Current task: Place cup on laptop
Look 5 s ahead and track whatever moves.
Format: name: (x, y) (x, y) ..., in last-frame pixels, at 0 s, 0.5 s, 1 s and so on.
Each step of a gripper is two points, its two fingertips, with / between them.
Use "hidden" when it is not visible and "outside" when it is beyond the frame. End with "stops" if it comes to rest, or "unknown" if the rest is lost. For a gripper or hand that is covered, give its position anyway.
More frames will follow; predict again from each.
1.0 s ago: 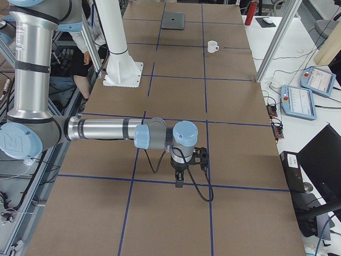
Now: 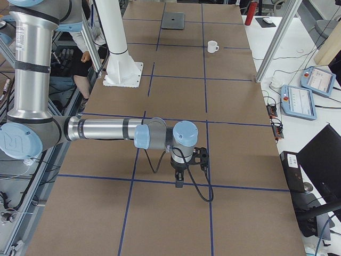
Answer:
white mug: (213, 47) (213, 47) (213, 47) (213, 47) (213, 47) (212, 47) (212, 47) (207, 37) (201, 25) (194, 12) (183, 9)
right gripper: outside outside (211, 14)/(211, 13) (214, 31)/(214, 29) (218, 47)/(218, 45) (217, 49)/(217, 47) (217, 50)/(217, 48) (212, 41)/(212, 39) (206, 28)/(206, 26) (199, 15)/(199, 14) (188, 12)/(188, 11)

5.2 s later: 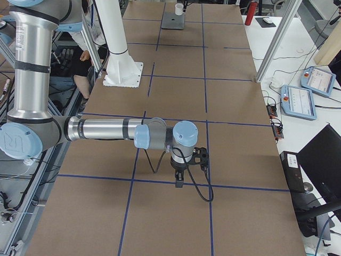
white mug: (180, 9) (177, 12) (175, 14) stops
right gripper: (184, 12)/(184, 11) (181, 14)/(181, 13) (180, 16)/(180, 15) (178, 18)/(178, 17) (179, 16)/(179, 15) (180, 15)/(180, 14) outside outside outside outside outside

